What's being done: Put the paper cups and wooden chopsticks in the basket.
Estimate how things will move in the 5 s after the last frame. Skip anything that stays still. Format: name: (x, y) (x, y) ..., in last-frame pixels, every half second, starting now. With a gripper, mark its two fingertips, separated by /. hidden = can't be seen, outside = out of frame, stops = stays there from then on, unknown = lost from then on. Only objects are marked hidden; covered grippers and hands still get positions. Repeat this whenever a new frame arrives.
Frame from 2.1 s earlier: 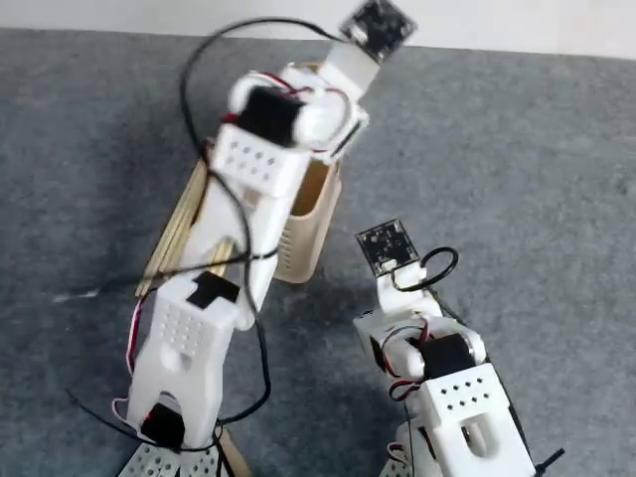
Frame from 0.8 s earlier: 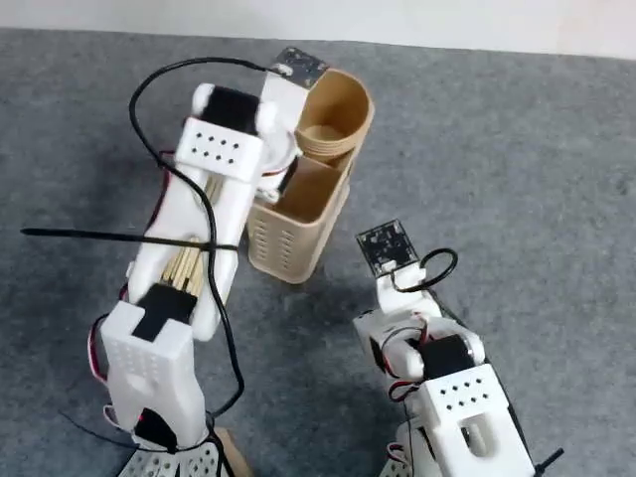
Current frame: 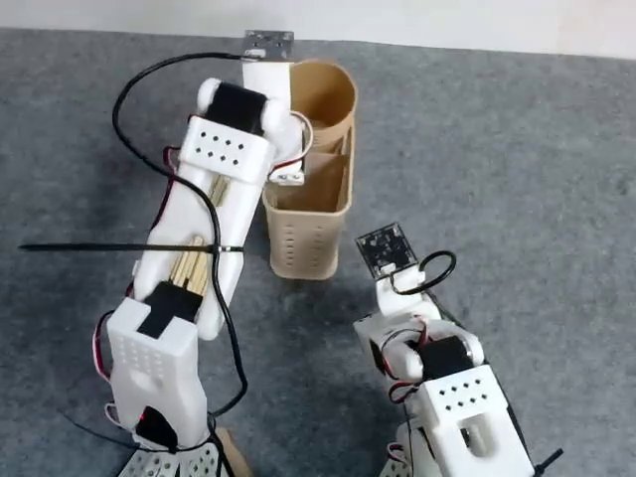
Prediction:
wooden chopstick: (209, 219) (209, 219) (209, 219) (209, 219) (209, 219) (209, 219) (210, 215) (206, 206) (195, 182) (186, 148) (202, 109)
wooden chopstick: (206, 211) (206, 211) (206, 211) (206, 211) (206, 211) (206, 211) (208, 210) (209, 200) (203, 168) (198, 132) (215, 104)
wooden chopstick: (213, 216) (213, 216) (213, 216) (213, 216) (213, 216) (213, 216) (212, 215) (209, 205) (201, 174) (195, 138) (213, 108)
left gripper: (266, 181)/(278, 181) (244, 155)/(273, 155) (200, 171)/(231, 176) (149, 227)/(178, 241) (174, 224)/(202, 240) (192, 221)/(219, 236) (198, 220)/(218, 232) (201, 209)/(213, 217) (195, 175)/(205, 182) (190, 140)/(200, 145) (208, 110)/(220, 114)
right gripper: (380, 323)/(392, 319) (380, 323)/(392, 319) (399, 316)/(411, 313) (431, 304)/(444, 303) (447, 300)/(459, 300) stops

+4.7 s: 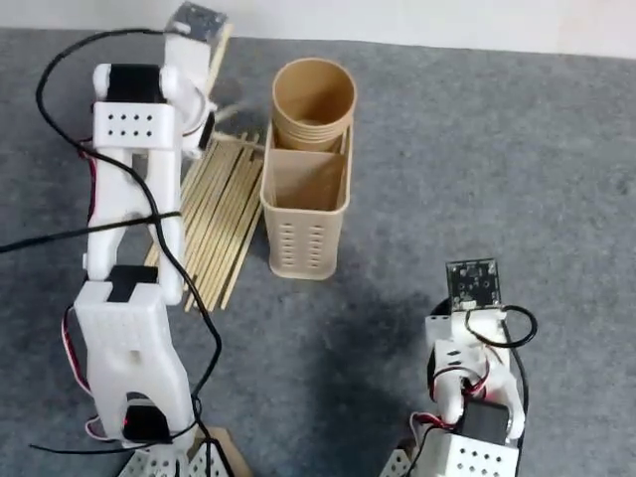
wooden chopstick: (184, 139) (215, 89) (260, 68) (303, 86) (329, 101) (346, 126) (331, 165) stops
wooden chopstick: (199, 124) (225, 90) (270, 72) (306, 79) (321, 90) (338, 117) (318, 179) stops
wooden chopstick: (197, 129) (223, 94) (268, 75) (304, 82) (319, 94) (328, 121) (281, 174) stops
left gripper: (191, 133)/(202, 137) (219, 95)/(232, 99) (263, 70)/(279, 75) (292, 84)/(312, 91) (300, 112)/(321, 121) (313, 133)/(334, 142) (269, 150)/(304, 158) (183, 188)/(217, 193) (164, 206)/(195, 213) (189, 210)/(216, 224) (202, 212)/(218, 223)

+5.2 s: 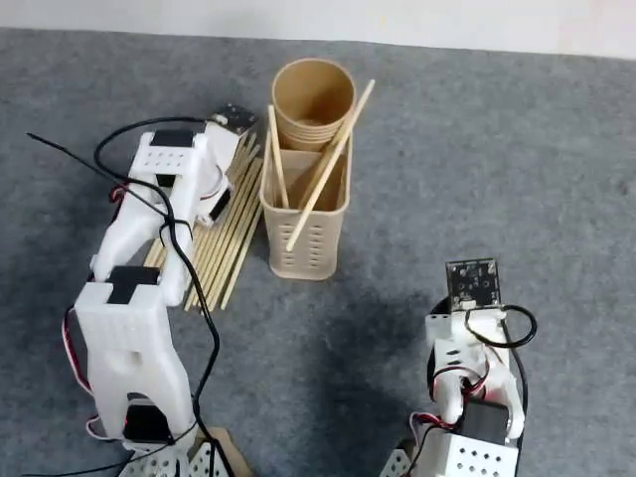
wooden chopstick: (210, 219) (210, 219) (202, 201) (202, 143) (271, 116) (312, 97) (312, 162) (304, 210) (302, 213) stops
wooden chopstick: (191, 209) (191, 209) (187, 207) (187, 207) hidden hidden hidden hidden hidden (187, 199) (185, 162)
wooden chopstick: (195, 209) (195, 209) (191, 207) (191, 207) hidden hidden hidden hidden hidden (190, 199) (187, 163)
wooden chopstick: (199, 209) (199, 209) (194, 209) (194, 209) hidden hidden hidden hidden hidden (193, 201) (190, 164)
left gripper: (205, 213)/(214, 219) (201, 213)/(221, 227) (199, 200)/(208, 205) (197, 144)/(207, 150) (265, 106)/(278, 113) (305, 88)/(319, 94) (284, 103)/(309, 112) (239, 137)/(270, 150) (199, 176)/(226, 190) (168, 200)/(190, 214) (172, 165)/(190, 175)

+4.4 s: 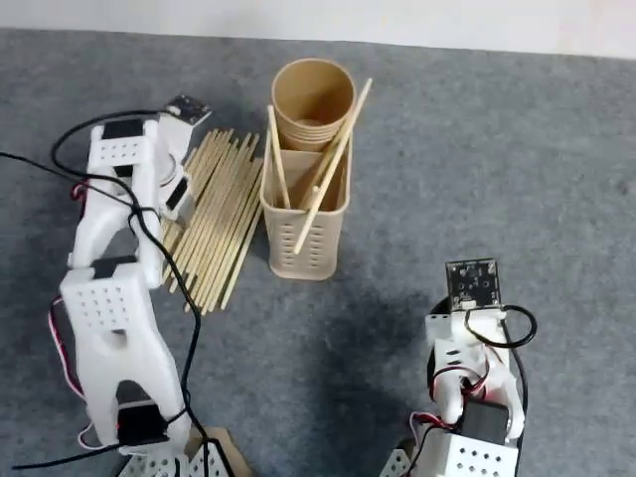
wooden chopstick: (187, 207) (186, 169) (184, 132) (220, 87) (285, 60) (314, 68) (297, 78) (325, 68) (385, 80) (381, 143) (361, 216)
wooden chopstick: (191, 207) (188, 170) (185, 134) (220, 89) (285, 62) (314, 70) (297, 79) (323, 70) (379, 82) (399, 140) (409, 208)
wooden chopstick: (194, 209) (190, 171) (187, 134) (222, 89) (287, 61) (315, 69) (298, 79) (323, 70) (373, 87) (389, 147) (397, 217)
wooden chopstick: (168, 221) (162, 219) (156, 217) (153, 217) (153, 217) (153, 217) hidden hidden (153, 217) hidden hidden
wooden chopstick: (184, 211) (183, 201) (183, 191) hidden (183, 187) hidden hidden hidden (183, 187) hidden hidden
left gripper: (167, 207)/(190, 222) (172, 172)/(190, 183) (176, 137)/(190, 145) (219, 86)/(234, 92) (300, 39)/(319, 46) (343, 26)/(364, 34) (300, 59)/(322, 66) (309, 61)/(332, 70) (326, 107)/(345, 117) (292, 105)/(316, 115) (245, 87)/(276, 97)

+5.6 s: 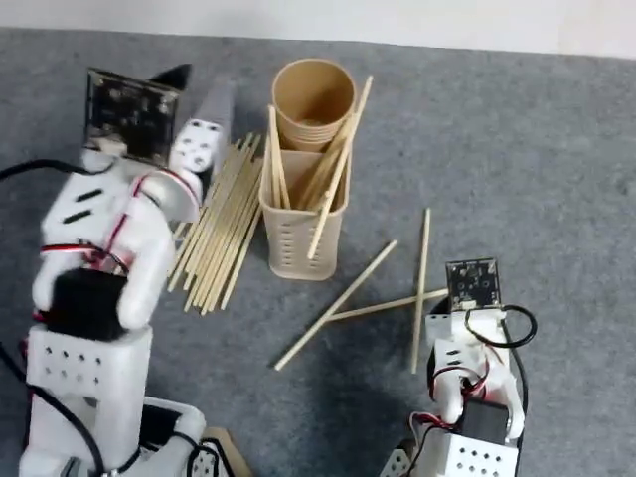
wooden chopstick: (341, 167) (341, 167) (341, 167) (341, 167) (341, 167) (341, 167) (341, 167) (341, 167) (350, 247) (337, 286) (333, 289)
wooden chopstick: (306, 218) (306, 218) (306, 218) (306, 218) (306, 218) (306, 218) (306, 218) (306, 218) (311, 218) (318, 216) (320, 216)
wooden chopstick: hidden (153, 217) (153, 217) (153, 209) (154, 173) (191, 159) (253, 159) (284, 239) (348, 330) (374, 358) (376, 360)
wooden chopstick: hidden (183, 187) (182, 187) (178, 181) (169, 153) (204, 135) (270, 124) (320, 87) (331, 86) (314, 173) (310, 194)
left gripper: (190, 66)/(229, 76) (135, 198)/(167, 206) (153, 197)/(179, 209) (159, 190)/(174, 198) (158, 161)/(170, 167) (194, 143)/(208, 151) (254, 134)/(274, 145) (316, 76)/(334, 87) (324, 85)/(341, 95) (280, 86)/(309, 100) (140, 169)/(177, 176)

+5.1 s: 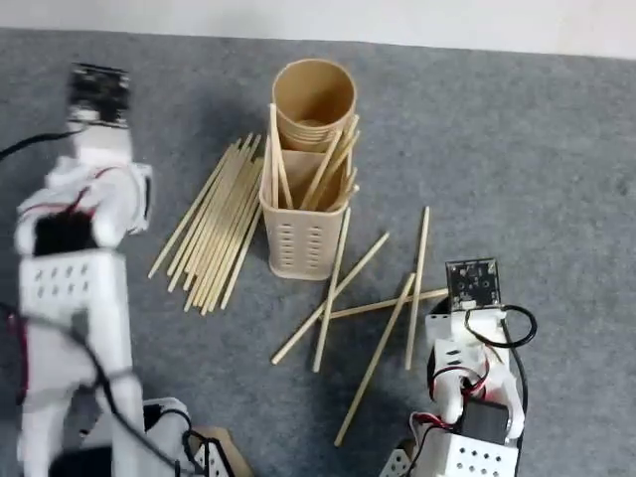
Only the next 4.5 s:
wooden chopstick: (192, 211) (192, 211) (194, 207) (200, 190) (199, 169) (257, 129) (316, 89) (363, 56) (366, 49) (369, 41)
wooden chopstick: (205, 220) (205, 220) (204, 217) (199, 204) (192, 200) (207, 248) (222, 295) (235, 340) (240, 378) (245, 415)
left gripper: (107, 191)/(146, 196) (149, 203)/(180, 213) (184, 210)/(206, 224) (191, 198)/(202, 206) (191, 172)/(203, 180) (253, 126)/(267, 134) (314, 79)/(332, 87) (363, 40)/(383, 49) (361, 33)/(382, 40) (358, 25)/(380, 32)

